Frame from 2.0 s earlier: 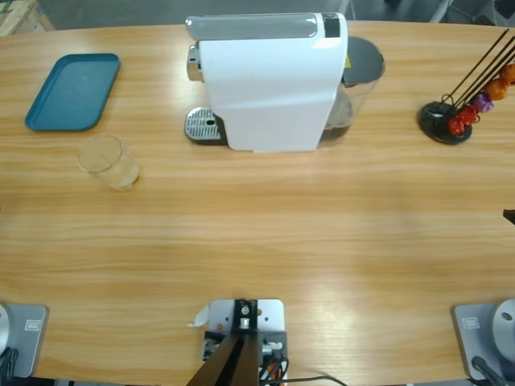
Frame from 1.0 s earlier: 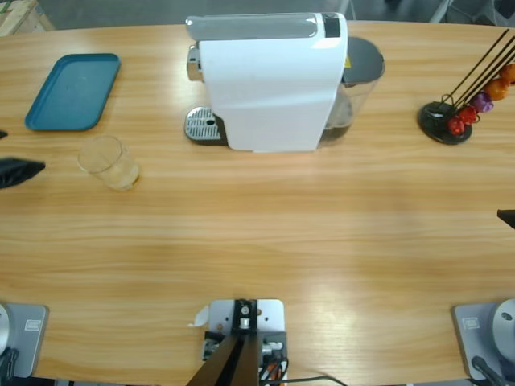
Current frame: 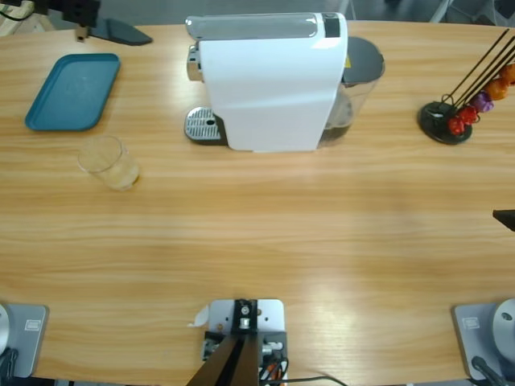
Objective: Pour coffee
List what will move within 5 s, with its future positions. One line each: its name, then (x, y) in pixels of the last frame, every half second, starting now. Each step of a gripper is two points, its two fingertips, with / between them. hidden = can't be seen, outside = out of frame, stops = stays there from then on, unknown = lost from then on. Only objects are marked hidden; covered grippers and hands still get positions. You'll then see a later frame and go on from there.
silver coffee machine lid: (251, 27) (251, 27) (251, 27) (251, 27) (252, 27) (252, 26) (267, 22) (291, 16) (311, 11) stops
robot's left gripper: (128, 31)/outside (148, 26)/outside (158, 22)/outside (163, 15)/(166, 3) (165, 10)/(165, 10) (166, 4)/(166, 4) outside outside (63, 6)/(70, 55) (0, 116)/(22, 191) (9, 97)/(36, 166)
robot's right gripper: outside outside outside outside outside outside outside outside outside (512, 94)/outside (510, 88)/outside

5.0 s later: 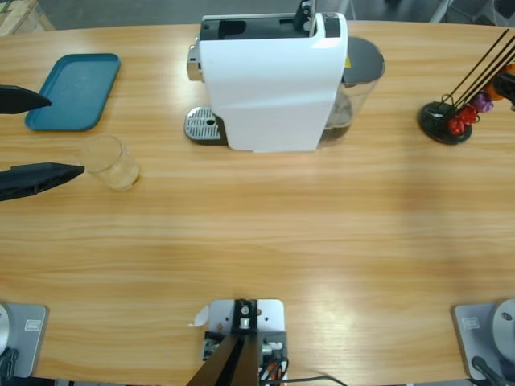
orange coffee capsule: (509, 74) (509, 72) (508, 71) hidden hidden hidden (265, 34) (190, 35) (213, 18) (220, 22) hidden
robot's left gripper: (9, 97)/(36, 166) (29, 97)/(57, 163) (29, 98)/(57, 162) (29, 99)/(57, 161) (31, 102)/(58, 165) (31, 106)/(58, 168) (21, 109)/(48, 173) (17, 117)/(43, 180) (16, 128)/(41, 191) stops
robot's right gripper: (510, 88)/outside outside outside outside outside (472, 75)/(472, 75) (299, 30)/(299, 30) (222, 30)/(222, 30) (241, 14)/(241, 13) (244, 24)/(247, 11) (249, 39)/outside

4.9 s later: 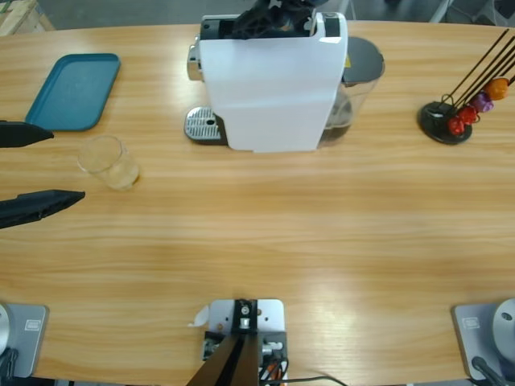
silver coffee machine lid: (311, 11) (311, 11) (311, 11) (308, 11) (291, 10) (250, 14) (250, 28) stops
robot's left gripper: (18, 131)/(42, 193) (17, 132)/(42, 193) (14, 132)/(37, 194) (12, 134)/(34, 198) (10, 132)/(32, 197) outside outside outside/(15, 201) outside/(14, 201) (18, 151)/(53, 192) (54, 140)/(85, 171)
robot's right gripper: (247, 47)/outside outside outside outside outside (231, 6)/(231, 6) (233, 33)/(233, 33) outside (363, 184)/(395, 132) (339, 200)/(372, 150) (320, 204)/(354, 156)

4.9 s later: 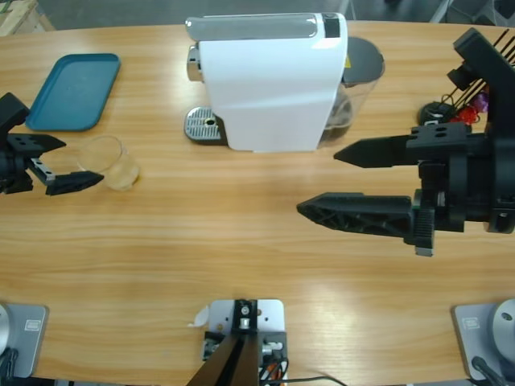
clear glass cup: (109, 162) (109, 162) (97, 147) (156, 94) (184, 100) (191, 105) (194, 109) stops
robot's left gripper: (48, 141)/(80, 173) (93, 157)/(93, 158) (80, 143)/(80, 143) (137, 84)/(137, 84) (174, 89)/(174, 89) (183, 99)/(183, 99) (171, 81)/(194, 117) (176, 82)/(201, 112) (166, 73)/(192, 102) (120, 62)/(146, 98) (45, 108)/(71, 149)
robot's right gripper: (327, 204)/(361, 155) (306, 206)/(342, 160) (303, 212)/(338, 166) (287, 199)/(324, 160) (296, 178)/(333, 145) (297, 178)/(333, 145) (297, 178)/(333, 145) (298, 180)/(334, 147) (302, 185)/(337, 151) (315, 194)/(349, 156) outside

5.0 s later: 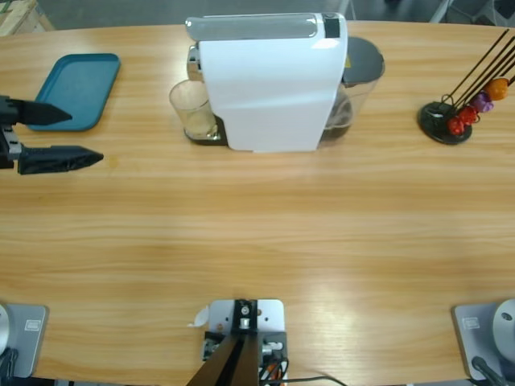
robot's left gripper: (45, 108)/(71, 149) (41, 134)/(66, 175) (41, 134)/(66, 176) (39, 135)/(64, 176) (38, 132)/(63, 174) (48, 97)/(75, 137) (70, 106)/(95, 147) (50, 123)/(77, 171) (49, 123)/(68, 174) (51, 136)/(64, 195) (50, 136)/(64, 195)
robot's right gripper: outside (346, 5)/(346, 5) (347, 5)/(347, 5) (340, 11)/(340, 11) outside (387, 174)/(419, 125) (387, 192)/(418, 140) (396, 169)/(437, 127) (396, 161)/(439, 119) (403, 168)/(444, 122) (403, 167)/(444, 121)

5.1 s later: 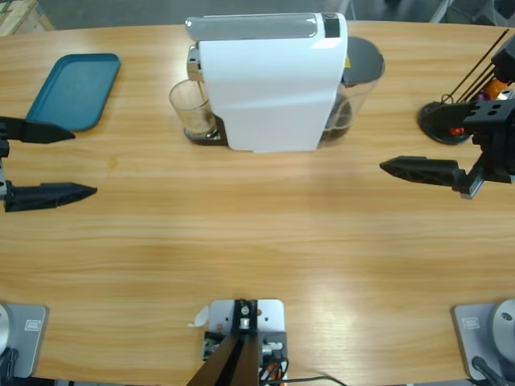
robot's left gripper: (46, 130)/(62, 187) (33, 94)/(56, 144) (28, 77)/(53, 124) stops
robot's right gripper: (403, 167)/(444, 121) (403, 166)/(444, 120) (401, 159)/(443, 113) (401, 159)/(443, 113) (401, 159)/(443, 113) (401, 159)/(443, 113) (396, 160)/(437, 115) stops

